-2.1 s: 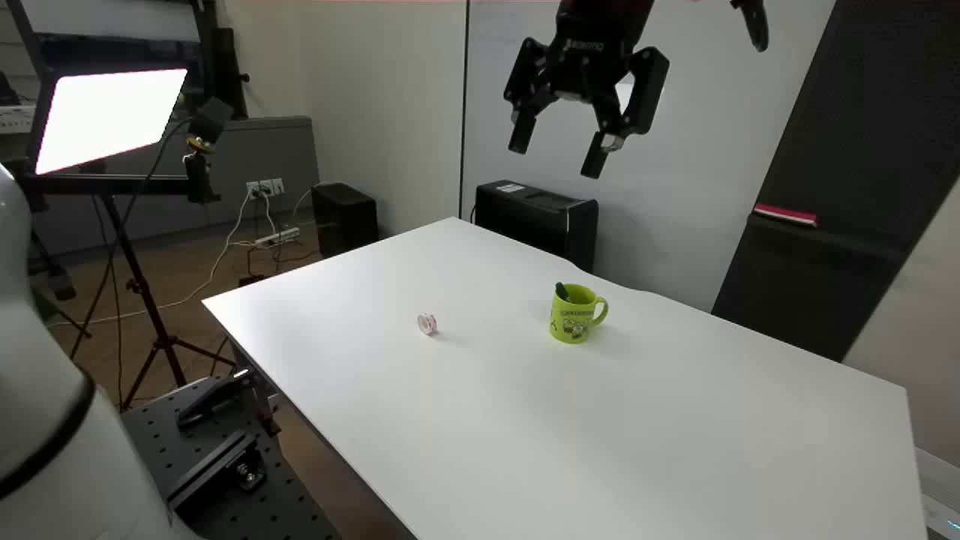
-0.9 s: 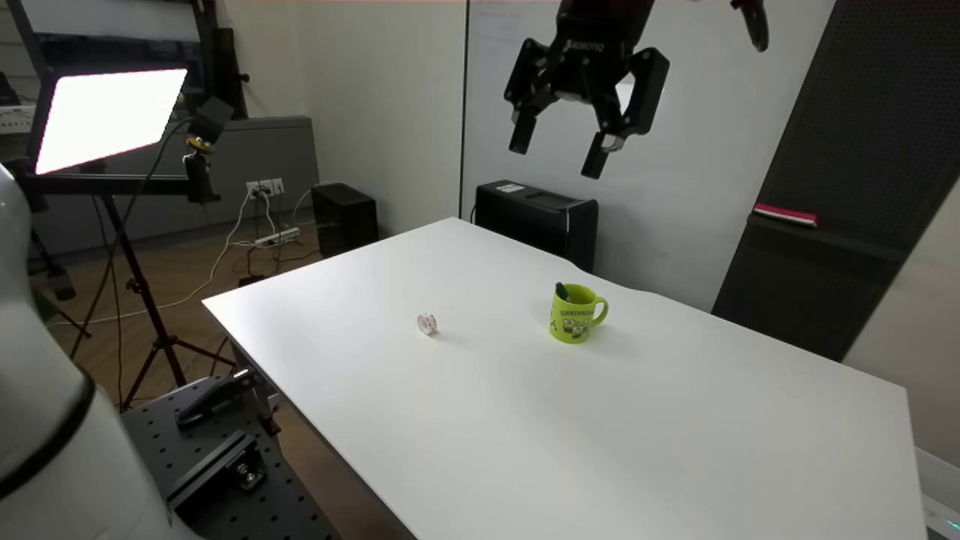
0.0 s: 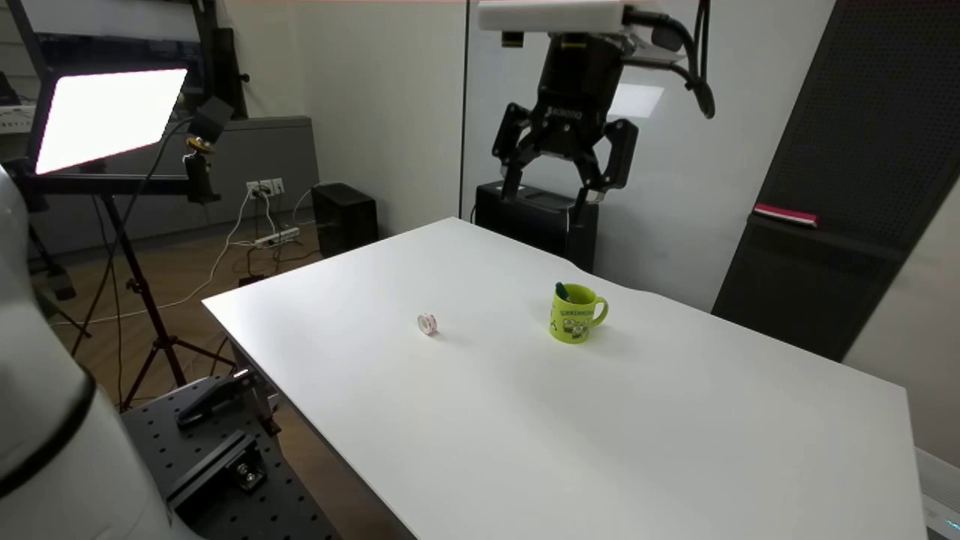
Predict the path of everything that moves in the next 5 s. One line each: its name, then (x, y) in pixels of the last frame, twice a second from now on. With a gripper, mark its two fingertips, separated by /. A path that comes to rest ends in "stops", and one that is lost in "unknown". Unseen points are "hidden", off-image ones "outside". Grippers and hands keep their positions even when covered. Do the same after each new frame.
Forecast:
gripper: (574, 225)/(511, 203) (574, 269)/(515, 250) (587, 282)/(533, 265) (592, 288)/(544, 272) (585, 288)/(544, 272) (585, 282)/(546, 268) (588, 298)/(549, 284) (589, 303)/(551, 290) (589, 296)/(551, 285) stops

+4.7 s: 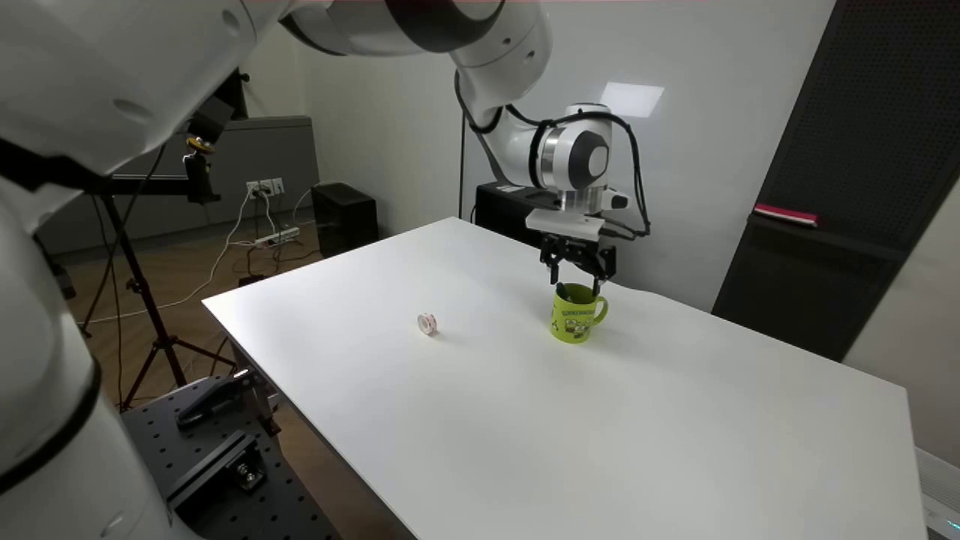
green-capped marker: (570, 307) (570, 307) (572, 309) (578, 311) (582, 309) (587, 285) (579, 253) (550, 256) (516, 272) (481, 288) (478, 313)
gripper: (594, 294)/(556, 284) (594, 296)/(556, 285) (592, 299)/(556, 288) (578, 299)/(564, 295) (576, 298)/(572, 296) (583, 273)/(580, 272) (578, 244)/(575, 243) (536, 215)/(533, 214) (491, 247)/(487, 247) (473, 286)/(469, 285) (470, 311)/(466, 310)

